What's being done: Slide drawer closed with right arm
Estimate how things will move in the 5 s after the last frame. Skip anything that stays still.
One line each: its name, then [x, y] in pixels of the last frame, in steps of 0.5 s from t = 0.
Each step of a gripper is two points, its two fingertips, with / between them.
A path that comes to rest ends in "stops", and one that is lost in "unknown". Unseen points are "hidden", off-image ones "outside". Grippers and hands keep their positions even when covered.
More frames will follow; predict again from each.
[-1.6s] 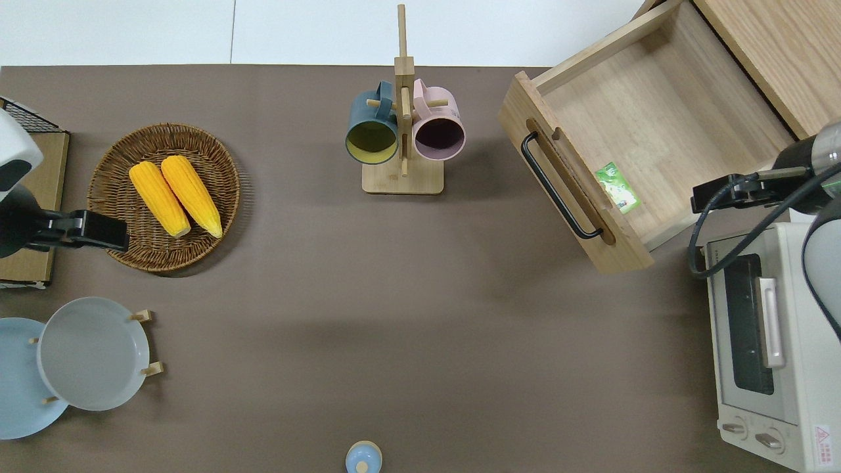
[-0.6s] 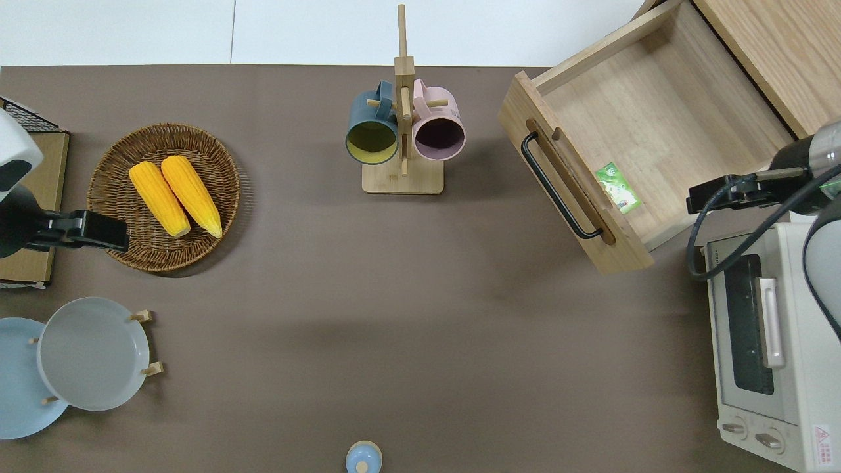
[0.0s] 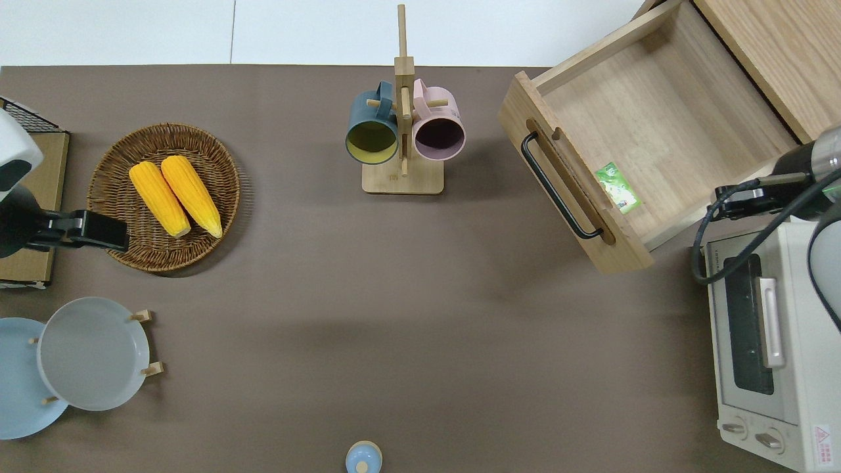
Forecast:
wooden drawer with black handle: [648, 135] [648, 135] [648, 135] [648, 135] [648, 135] [648, 135] [648, 135] [649, 135] [657, 129] [679, 114] [703, 97]
right gripper: [715, 196]/[716, 212] [732, 203]/[733, 219] [749, 209]/[751, 226] [685, 217]/[690, 233] [609, 225]/[617, 240] [546, 220]/[556, 234] [537, 202]/[547, 215] [554, 185]/[565, 198] [575, 171]/[586, 184] [604, 151]/[615, 164] [637, 133]/[648, 146]

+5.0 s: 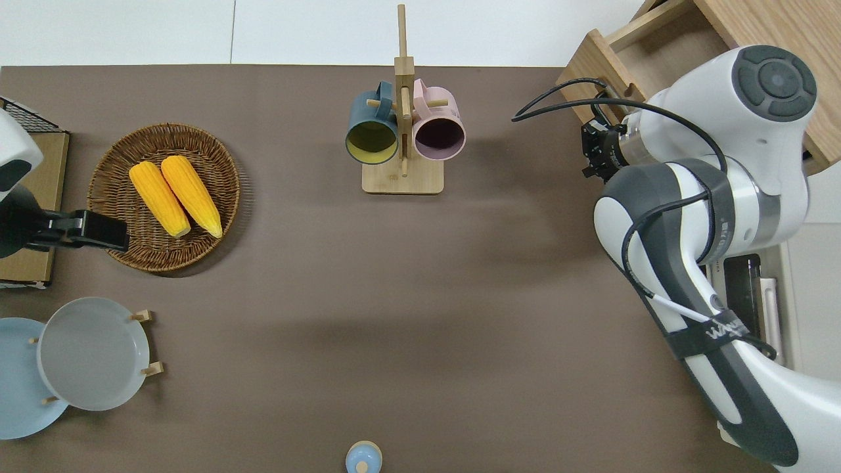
wooden drawer with black handle: [703, 97] [720, 86] [738, 74] [753, 64] [762, 59] [766, 56] stops
right gripper: [637, 133]/[648, 146] [659, 120]/[670, 133] [682, 107]/[692, 120] [701, 97]/[711, 110] [710, 91]/[720, 105] [714, 89]/[725, 102] [716, 88]/[726, 101] [705, 98]/[715, 111] [679, 136]/[688, 150] [689, 176]/[692, 195] [702, 191]/[704, 209]

